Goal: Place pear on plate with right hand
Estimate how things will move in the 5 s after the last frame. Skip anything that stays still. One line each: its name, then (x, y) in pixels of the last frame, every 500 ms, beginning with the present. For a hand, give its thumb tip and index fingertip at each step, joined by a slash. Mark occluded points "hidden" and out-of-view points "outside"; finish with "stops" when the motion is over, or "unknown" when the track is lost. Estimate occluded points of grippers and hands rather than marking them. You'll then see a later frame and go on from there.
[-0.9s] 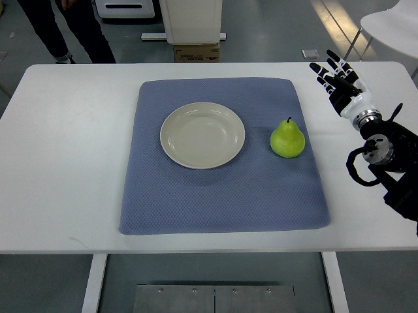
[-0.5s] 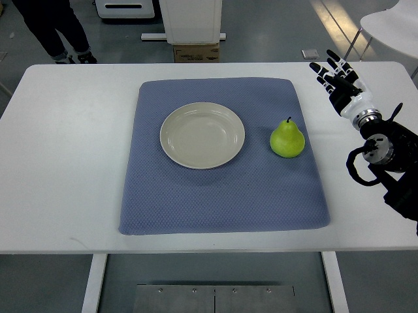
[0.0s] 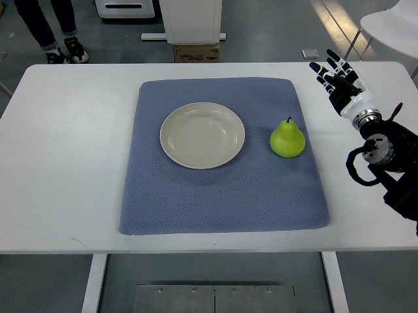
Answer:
right robot hand: (311, 64)/(328, 50) (313, 60)/(331, 46) (314, 53)/(333, 39) (310, 57)/(328, 40) (328, 72)/(340, 47) (346, 105)/(348, 67) (317, 133)/(319, 92) (295, 149)/(296, 110) (285, 155)/(286, 117) (281, 155)/(282, 118) (279, 152)/(285, 120)

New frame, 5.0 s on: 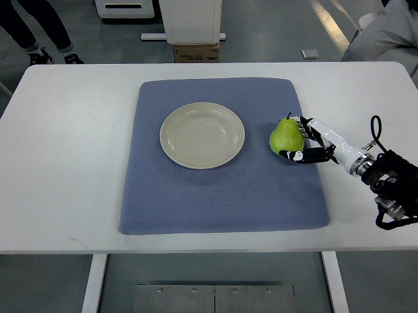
green pear: (287, 138) (287, 128) (312, 87) (303, 68) (229, 62) (193, 78) (201, 106) (212, 129) (211, 130) stops
right robot hand: (280, 153)/(285, 120) (279, 143)/(285, 110) (302, 102)/(315, 70) (293, 83)/(308, 50) (220, 80)/(232, 43) (186, 97)/(194, 58) (193, 123)/(199, 87) (204, 142)/(208, 108) (204, 133)/(209, 94) (204, 123)/(210, 81) (204, 118)/(210, 74)

